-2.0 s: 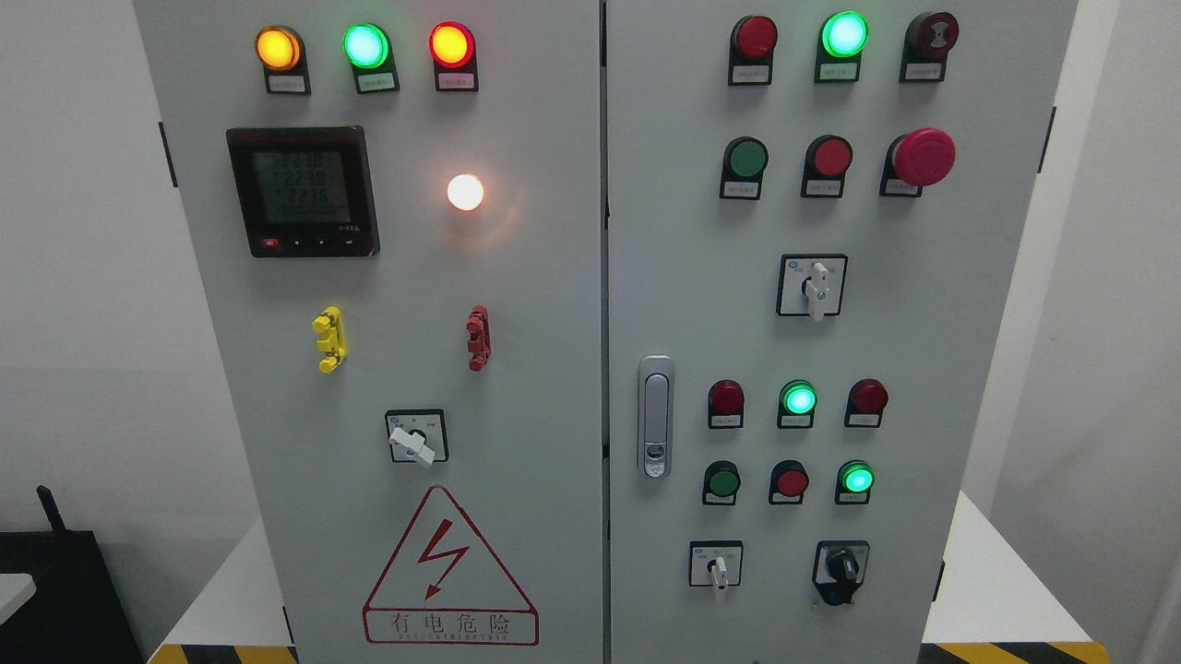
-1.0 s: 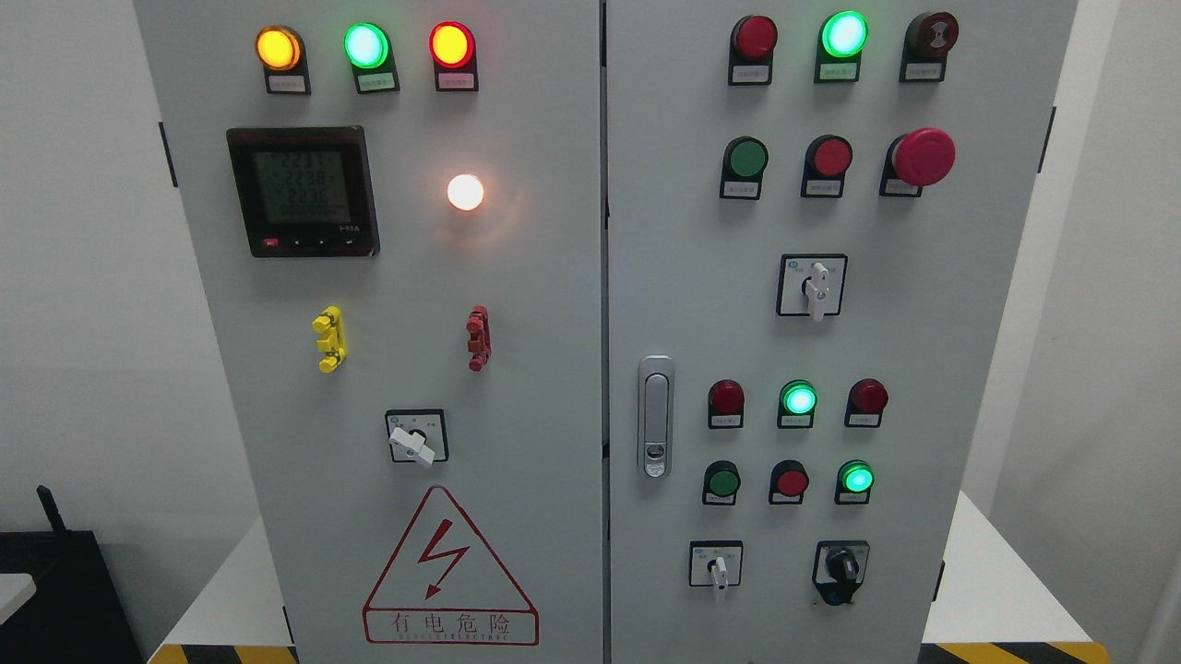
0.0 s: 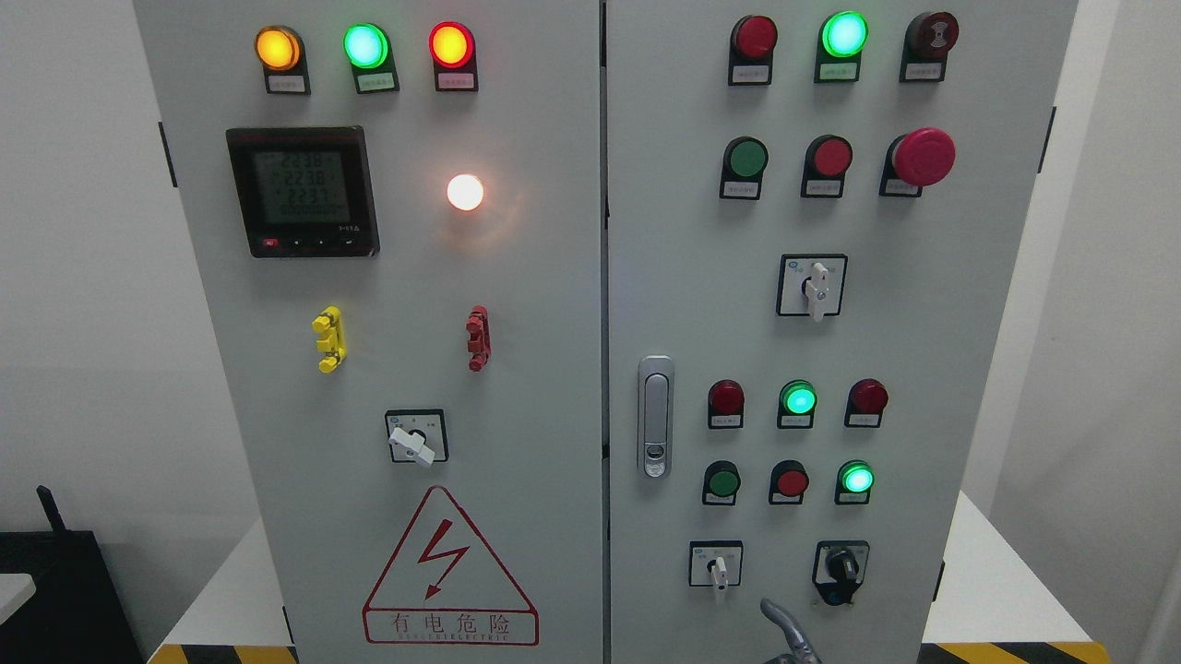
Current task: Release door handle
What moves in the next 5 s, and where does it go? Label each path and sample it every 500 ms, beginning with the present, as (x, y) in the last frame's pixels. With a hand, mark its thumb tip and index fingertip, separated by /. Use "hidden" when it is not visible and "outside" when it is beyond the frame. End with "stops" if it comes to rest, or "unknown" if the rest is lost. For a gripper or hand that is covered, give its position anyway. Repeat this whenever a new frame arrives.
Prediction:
grey five-fingered robot hand: (712, 662)/(766, 603) (682, 644)/(735, 566) (652, 623)/(704, 530) (622, 603)/(674, 493) (616, 593)/(665, 483) (610, 583)/(657, 474) stops

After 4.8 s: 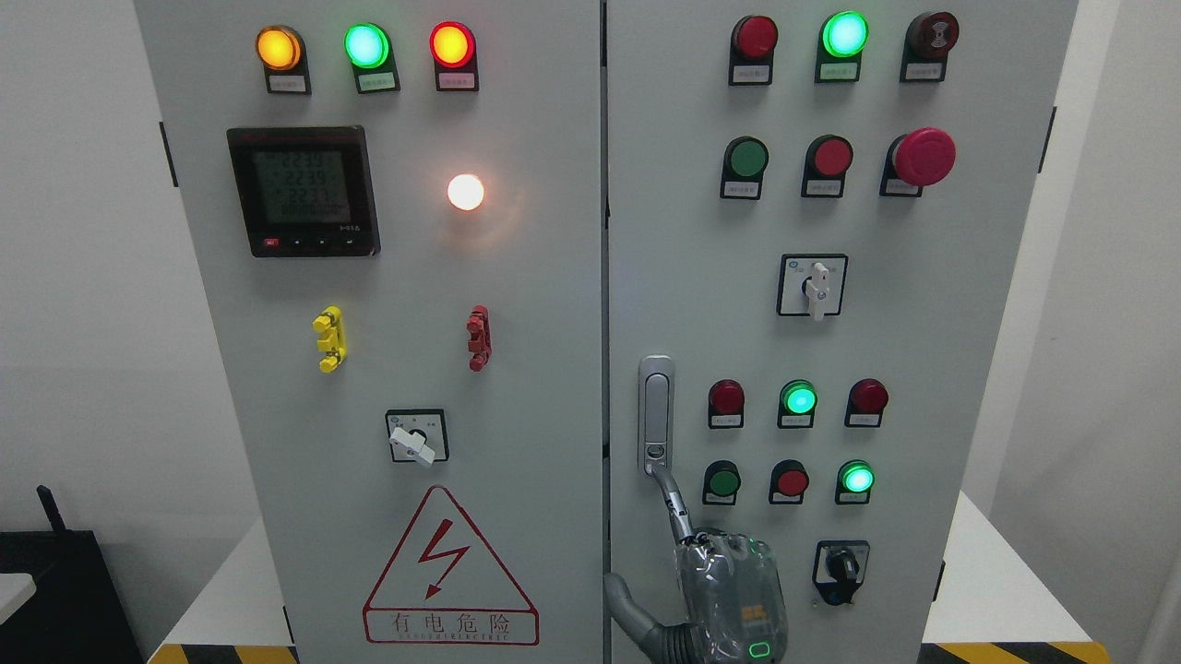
grey five-fingered robot hand: (613, 577)/(655, 467) (612, 579)/(655, 469) (611, 581)/(655, 470) (611, 580)/(656, 470) (612, 574)/(658, 466) (613, 570)/(661, 463) (618, 580)/(653, 499) (627, 580)/(660, 550) (635, 570)/(678, 574) (639, 555)/(693, 582) (638, 526)/(693, 554)

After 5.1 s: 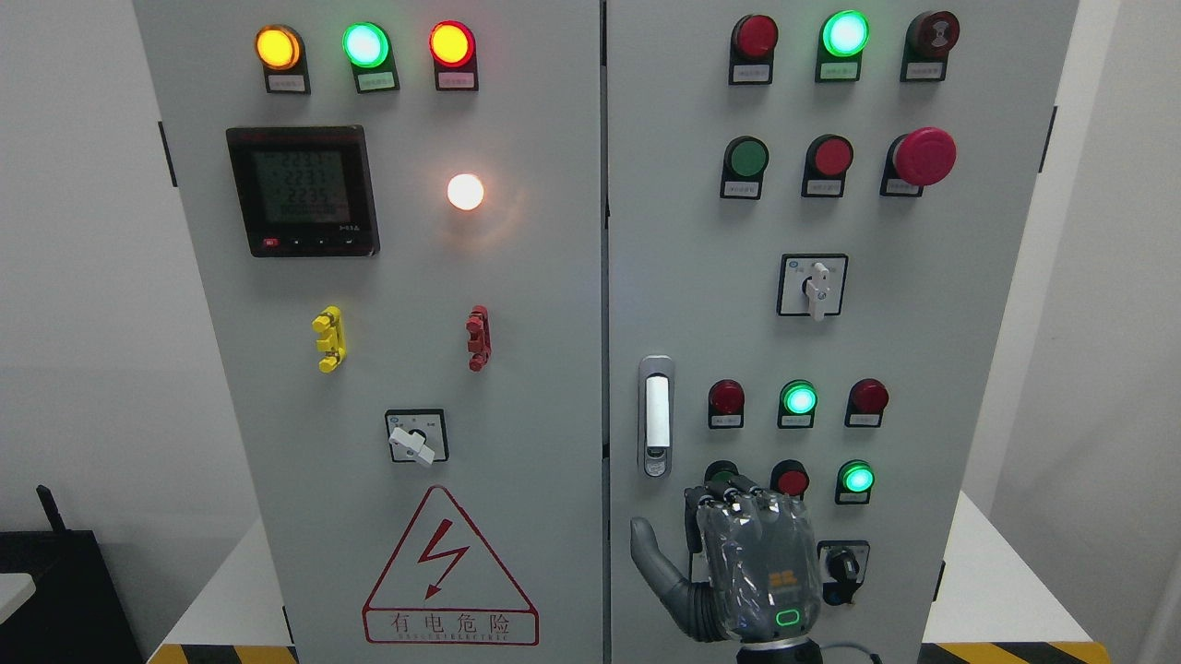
grey five-fingered robot hand: (638, 520)/(694, 548) (635, 498)/(692, 526) (632, 478)/(690, 507) (629, 465)/(690, 498) (626, 461)/(687, 494) (623, 457)/(683, 490) (624, 453)/(683, 488) stops

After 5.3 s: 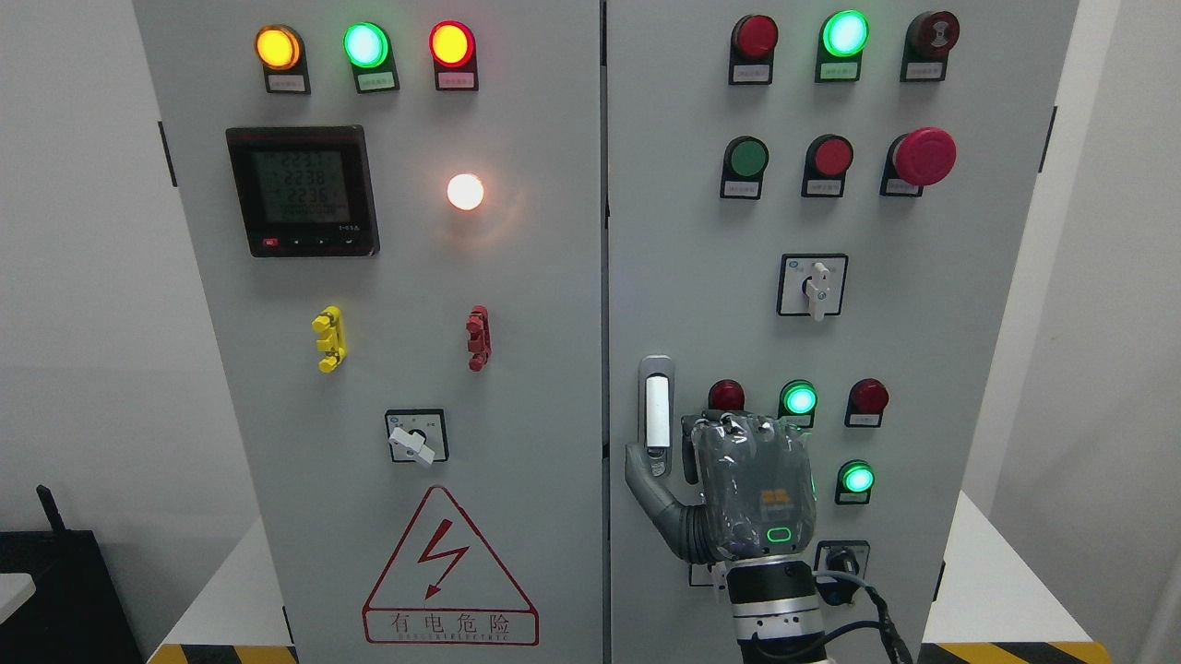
grey five-fingered robot hand: (633, 446)/(690, 481) (633, 444)/(692, 480) (635, 444)/(694, 480) (636, 446)/(696, 480) (638, 445)/(700, 479) (643, 444)/(705, 478) (649, 441)/(711, 477) (655, 438)/(718, 475) (661, 437)/(723, 474) stops

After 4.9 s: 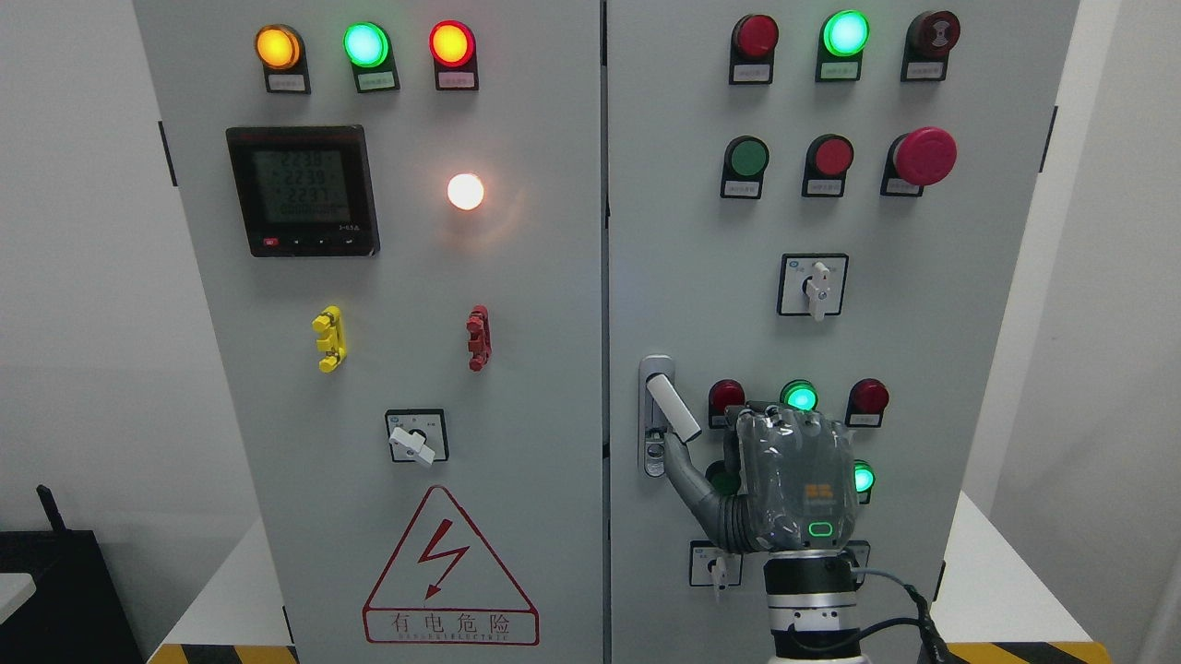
grey five-fingered robot hand: (670, 435)/(731, 472) (672, 433)/(734, 470) (677, 432)/(740, 469) (686, 428)/(745, 467) (690, 426)/(747, 465) (690, 424)/(749, 463) (691, 420)/(749, 459) (693, 417)/(750, 456) stops

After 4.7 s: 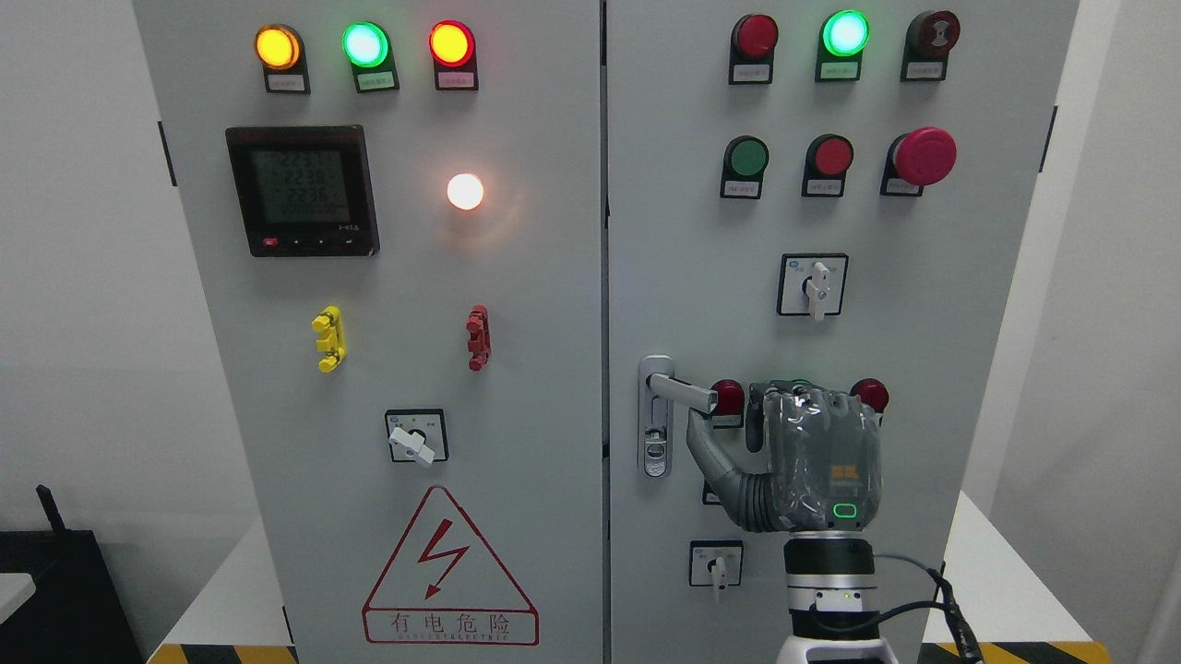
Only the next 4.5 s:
grey five-fingered robot hand: (696, 411)/(753, 450) (696, 411)/(753, 450) (696, 414)/(754, 454) (696, 431)/(755, 469) (704, 458)/(757, 487) (740, 487)/(769, 478) (786, 481)/(797, 421) (821, 482)/(823, 376) (835, 497)/(841, 369) (840, 511)/(845, 380)

